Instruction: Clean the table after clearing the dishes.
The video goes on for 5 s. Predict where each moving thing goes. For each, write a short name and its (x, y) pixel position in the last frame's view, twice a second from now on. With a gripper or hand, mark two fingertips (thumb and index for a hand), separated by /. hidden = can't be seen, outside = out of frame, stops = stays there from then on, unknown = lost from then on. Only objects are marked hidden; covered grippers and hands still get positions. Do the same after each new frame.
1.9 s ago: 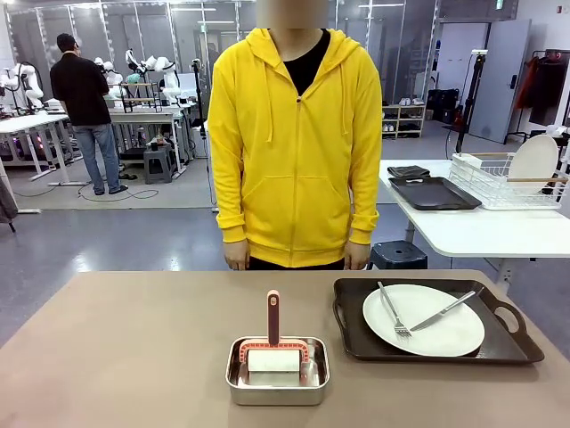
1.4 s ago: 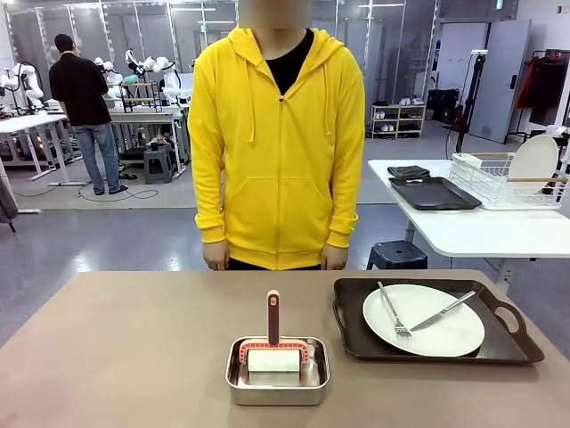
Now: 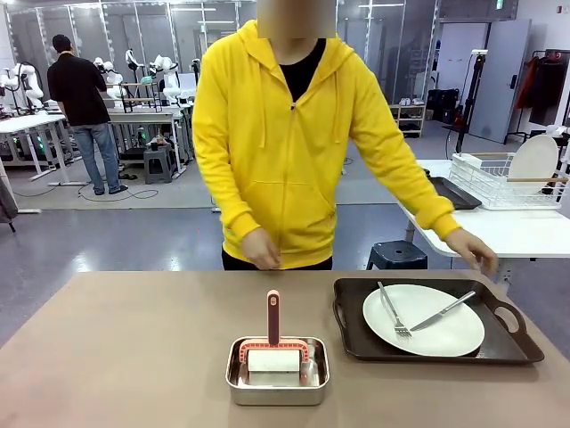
dark serving tray: (435, 321) (432, 318) (414, 279) (397, 240) (386, 208) (404, 202) (422, 196) (436, 192) stops
white plate: (423, 320) (420, 318) (408, 278) (396, 237) (389, 204) (404, 199) (419, 193) (431, 189) stops
metal fork: (394, 311) (391, 309) (384, 273) (378, 237) (376, 207) (394, 201) (412, 195) (427, 191) stops
metal table knife: (442, 312) (438, 310) (420, 271) (403, 232) (391, 200) (407, 195) (422, 191) (435, 187) stops
hand on the left: (279, 259)/(275, 267) (336, 287)/(328, 300) (337, 262)/(329, 273) (339, 237)/(331, 245) (346, 216)/(338, 222) (376, 209)/(370, 216) (406, 203)/(401, 209) (430, 197)/(426, 204) outside outside (412, 195)/(406, 203)
hand on the right: (476, 267)/(490, 275) (468, 287)/(485, 285) (431, 251)/(445, 251) (395, 216)/(404, 216) (366, 187)/(371, 188) outside outside outside outside outside outside
robot's right gripper: outside outside outside outside outside outside outside (517, 254)/(510, 219) (418, 244)/(396, 220) (344, 269)/(316, 262) (313, 282)/(288, 288)

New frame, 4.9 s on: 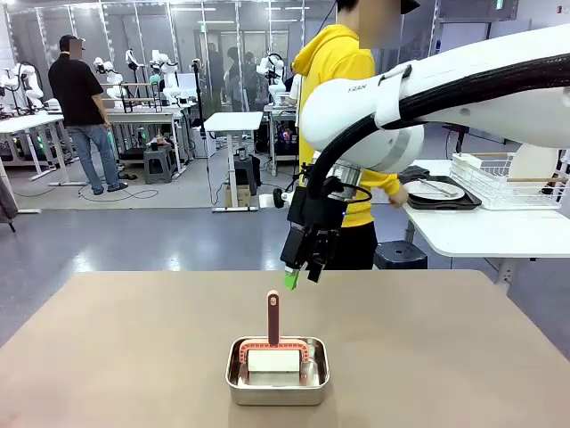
pink lint roller: (273, 342) (273, 342) (273, 342) (273, 342) (273, 342) (273, 342) (273, 342) (273, 342) (273, 340) (274, 334) (277, 310)
hand on the left: (406, 198)/(400, 206) (436, 182)/(430, 190) (434, 187)/(427, 193) (429, 173)/(425, 179) outside outside outside outside outside outside outside
robot's right gripper: (313, 282)/(288, 287) (315, 280)/(290, 285) (314, 280)/(290, 286) (306, 293)/(300, 309) (284, 301)/(282, 323) (276, 308)/(273, 333) (276, 310)/(272, 333) (275, 317)/(273, 330) (274, 324)/(274, 324) (274, 317)/(273, 323) (277, 283)/(274, 288)

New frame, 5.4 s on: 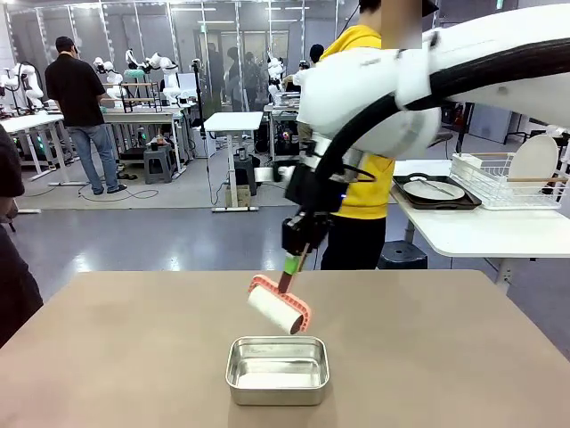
pink lint roller: (282, 296) (316, 296) (334, 295) (337, 287) (367, 266) (371, 285) (366, 294) (366, 295) (366, 301) (379, 306) (392, 311)
metal fork: hidden hidden hidden hidden (431, 133) (449, 132) (480, 148) hidden hidden hidden hidden
metal table knife: (437, 188) hidden hidden hidden hidden (437, 188) (437, 188) (437, 188) (436, 185) (430, 169) (424, 153)
dark grey cloth: (431, 136) (429, 136) (427, 136) hidden (424, 134) (417, 126) (407, 142) (404, 144) hidden hidden (427, 147)
hand on the left: outside outside (425, 130)/(425, 138) (424, 129)/(424, 136) (426, 132)/(425, 139) (454, 131)/(454, 137) (482, 141)/(480, 148) (468, 154)/(465, 162) (434, 179)/(426, 185) (429, 165)/(423, 171) (424, 150)/(421, 158)
hand on the right: outside outside outside outside (426, 128)/(432, 134) (415, 123)/(424, 128) (408, 139)/(412, 145) outside outside outside (425, 135)/(435, 144)
robot's right gripper: (293, 270)/(287, 271) (344, 275)/(336, 272) (352, 278)/(344, 274) (356, 271)/(348, 266) (393, 250)/(387, 243) (395, 276)/(390, 270) (386, 285)/(381, 279) (387, 285)/(382, 279) (383, 295)/(378, 289) (382, 304)/(377, 298) (399, 304)/(395, 299)

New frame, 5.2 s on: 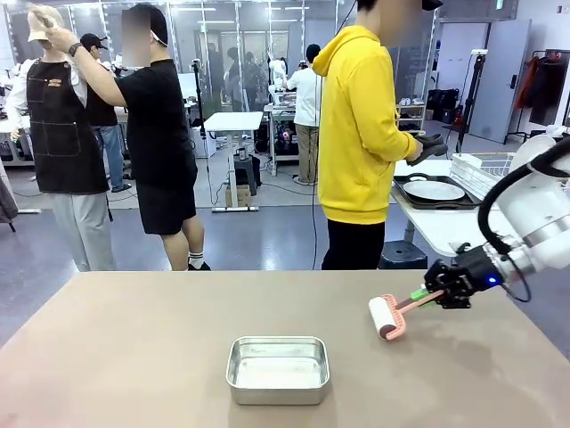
pink lint roller: (397, 313) (440, 309) (483, 304) (493, 299) (501, 289) (501, 289) (501, 290) (501, 291) (488, 292) (449, 288) (380, 285)
metal table knife: (422, 146) (428, 139) (434, 131) (425, 131) (452, 146) (458, 150) (464, 154) (470, 158) stops
dark grey cloth: (427, 147) (427, 144) (428, 140) (427, 131) (417, 122) hidden hidden hidden (412, 167) (412, 164) hidden
hand on the left: (422, 144)/(419, 152) (424, 139)/(423, 146) (427, 133)/(426, 140) (418, 132)/(418, 139) (450, 138)/(450, 145) (449, 156)/(446, 163) (447, 173)/(443, 180) (446, 191)/(439, 198) (440, 192)/(438, 200) (442, 184)/(436, 192) outside
hand on the right: (425, 135)/(435, 144) (426, 134)/(436, 142) (427, 133)/(436, 140) (425, 122)/(436, 129) (416, 117)/(424, 121) outside outside outside outside outside outside
robot's right gripper: (416, 304)/(411, 298) (471, 303)/(467, 297) (506, 294)/(502, 289) (514, 290)/(510, 284) (524, 277)/(521, 272) (524, 279)/(521, 274) (524, 279)/(521, 273) (524, 279)/(521, 273) (509, 271)/(506, 268) (467, 262)/(468, 263) (385, 259)/(387, 263)

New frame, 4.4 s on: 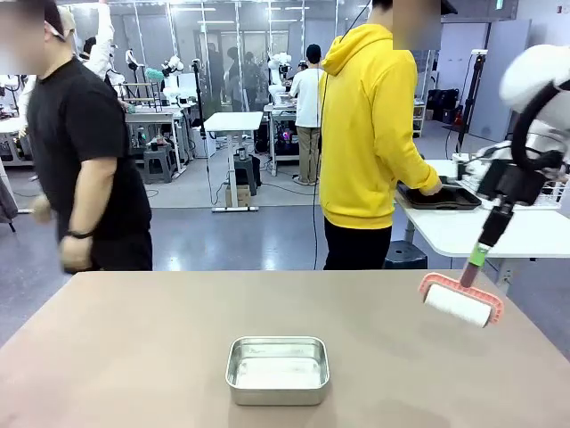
pink lint roller: (463, 289) (394, 284) (330, 290) (291, 294) (293, 296) (296, 301) (295, 311) (281, 323) (273, 331) (273, 335) (273, 338)
white plate: (431, 181) hidden (441, 167) (453, 171) (450, 164) (446, 162) (437, 152) hidden hidden hidden (522, 167)
dark grey cloth: (412, 164) hidden (447, 157) (435, 155) (435, 156) (436, 148) hidden (417, 162) (408, 171) hidden hidden
hand on the left: (442, 184)/(436, 192) outside (443, 163)/(437, 173) (449, 165)/(442, 176) (450, 159)/(444, 170) (447, 156)/(441, 167) (442, 146)/(437, 158) outside outside outside outside
hand on the right: outside outside (440, 153)/(451, 157) (429, 151)/(439, 156) outside (430, 144)/(441, 149) outside outside outside outside outside
robot's right gripper: (479, 264)/(478, 264) (401, 258)/(404, 261) (331, 268)/(333, 271) (290, 271)/(289, 275) (295, 274)/(295, 278) (297, 279)/(297, 283) (298, 288)/(298, 293) (279, 301)/(279, 306) (275, 310)/(275, 314) (274, 316)/(274, 321) (273, 317)/(273, 321)

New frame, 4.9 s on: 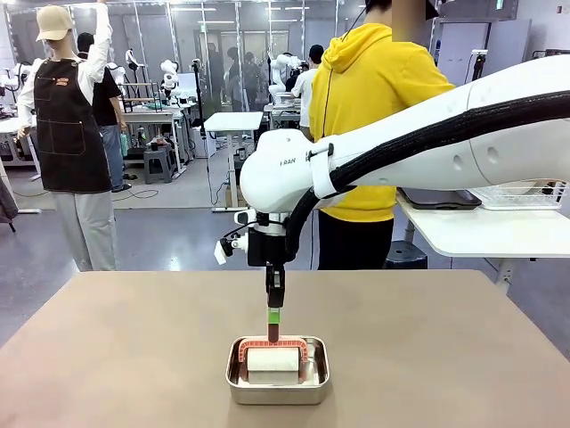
hand on the left: outside outside outside (356, 217)/(364, 228) (359, 216)/(366, 224) (362, 214)/(369, 220) (321, 217)/(324, 224) (280, 221)/(279, 228) (239, 224)/(234, 232) (244, 231)/(240, 240) (248, 239)/(245, 248)
hand on the right: outside outside outside outside outside outside outside outside (330, 222)/(334, 226) (333, 237)/(336, 243) (336, 252)/(338, 259)
robot's right gripper: (273, 317)/(273, 322) (273, 317)/(273, 321) (273, 317)/(273, 321) (272, 299)/(273, 314) (273, 284)/(274, 302) (274, 282)/(274, 301) (274, 283)/(274, 301) (274, 283)/(274, 301) (274, 282)/(274, 300) (276, 240)/(269, 236) (347, 214)/(347, 186)

